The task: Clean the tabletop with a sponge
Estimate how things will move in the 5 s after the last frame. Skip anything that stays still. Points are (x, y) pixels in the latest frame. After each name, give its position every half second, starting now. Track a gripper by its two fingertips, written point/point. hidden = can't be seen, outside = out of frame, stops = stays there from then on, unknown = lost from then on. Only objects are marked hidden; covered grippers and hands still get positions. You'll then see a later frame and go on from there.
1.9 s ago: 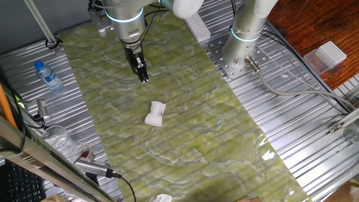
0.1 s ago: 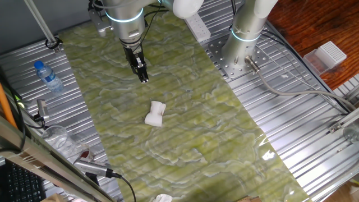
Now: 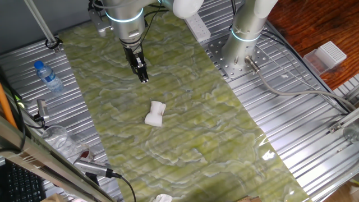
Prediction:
gripper: (143, 82)/(133, 63) (144, 81)/(133, 64) (142, 78)/(136, 71) (140, 74)/(139, 74) stops

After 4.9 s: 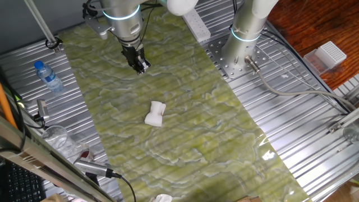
gripper: (140, 74)/(140, 74) (140, 74)/(140, 74) (140, 74)/(140, 74) (140, 74)/(140, 74) (143, 77)/(143, 77) (150, 83)/(150, 83) (158, 88)/(158, 88) (160, 91)/(158, 90) (163, 93)/(156, 88) (167, 95)/(153, 86) (169, 99)/(152, 91)

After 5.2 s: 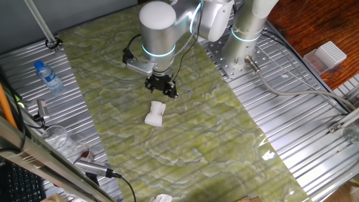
gripper: (170, 99)/(153, 92) (171, 101)/(154, 97) (171, 109)/(153, 106) (168, 108)/(156, 105) (164, 107)/(155, 104) (164, 107)/(148, 103) (166, 107)/(148, 103) (167, 108)/(148, 104) (169, 109)/(148, 104) (167, 109)/(150, 105) (165, 109)/(152, 105)

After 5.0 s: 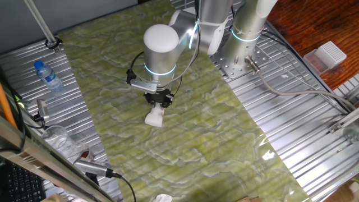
white sponge: (155, 115) (151, 111) (144, 101) (140, 91) (138, 87) (135, 87) stops
gripper: (163, 108)/(153, 106) (154, 102)/(153, 102) (147, 91)/(145, 90) (143, 81)/(142, 81) (141, 78)/(140, 78) stops

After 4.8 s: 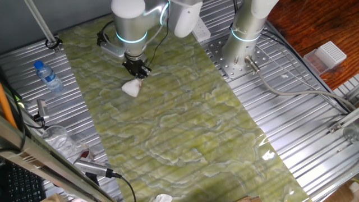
white sponge: (133, 87) (133, 88) (132, 87) (131, 87) (129, 89) (129, 92) (129, 94) (130, 97) (132, 99) (134, 102) (137, 104)
gripper: (139, 80)/(138, 79) (138, 81)/(137, 80) (137, 80)/(136, 80) (135, 81)/(134, 80) (135, 81)/(134, 81) (135, 86)/(134, 85) (136, 89)/(135, 88) (137, 90)/(136, 89) (139, 92)/(138, 91) (141, 94)/(140, 94) (144, 97)/(143, 96)

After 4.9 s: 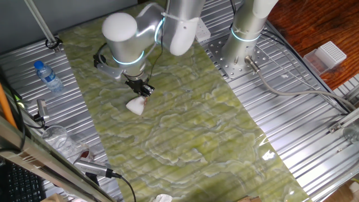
white sponge: (137, 104) (137, 104) (136, 102) (134, 99) (133, 97) (132, 101) (132, 104) (133, 105) (135, 101) (138, 97) (140, 92)
gripper: (143, 97)/(142, 96) (143, 97)/(142, 96) (139, 90)/(138, 89) (137, 87)/(136, 86) (138, 88)/(137, 87) (139, 94)/(138, 94) (139, 96)/(138, 96) (140, 97)/(139, 96) (141, 93)/(140, 93) (143, 89)/(142, 88) (146, 86)/(145, 85)

